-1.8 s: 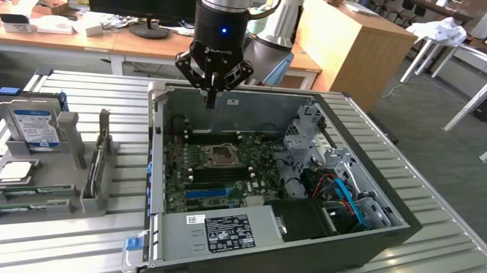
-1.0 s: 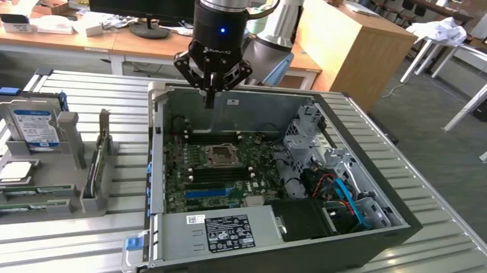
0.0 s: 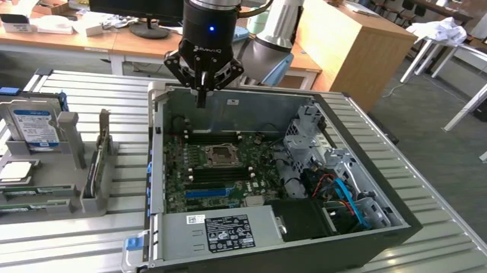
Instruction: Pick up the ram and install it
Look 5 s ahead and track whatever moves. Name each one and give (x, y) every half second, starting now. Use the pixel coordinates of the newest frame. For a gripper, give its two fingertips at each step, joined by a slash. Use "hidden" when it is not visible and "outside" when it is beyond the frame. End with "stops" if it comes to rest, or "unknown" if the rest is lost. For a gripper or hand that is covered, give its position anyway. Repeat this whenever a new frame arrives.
black two-finger Robotiq gripper: (199, 107)/(203, 107) (193, 106)/(198, 106) (187, 105)/(192, 105) (181, 105)/(186, 105) (175, 104)/(180, 104) (170, 104)/(174, 104) (164, 103)/(168, 103) (158, 102)/(162, 102) (151, 102)/(156, 102) (145, 101)/(150, 101) (137, 101)/(142, 101)

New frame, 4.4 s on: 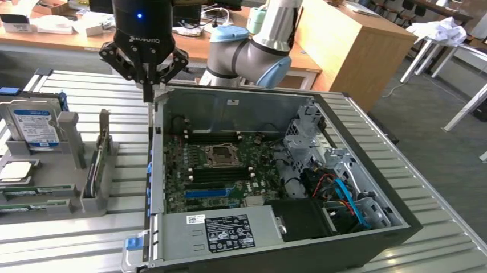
black two-finger Robotiq gripper: (146, 102)/(151, 102) (138, 101)/(144, 101) (130, 100)/(135, 100) (121, 99)/(126, 99) (111, 98)/(116, 98) (100, 97)/(105, 97) (89, 96)/(95, 96) (78, 95)/(84, 95) (68, 94)/(74, 94) (57, 94)/(63, 94) (47, 93)/(53, 93)

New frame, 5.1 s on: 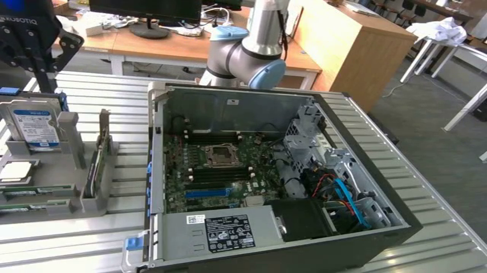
black two-finger Robotiq gripper: (45, 93)/(51, 93) (35, 92)/(41, 92) (25, 91)/(32, 91) (16, 90)/(22, 90) (14, 90)/(21, 90) (13, 89)/(19, 89) (12, 92)/(18, 92) (11, 94)/(18, 94) (11, 96)/(17, 96) (8, 97)/(14, 97) (5, 99)/(11, 99)

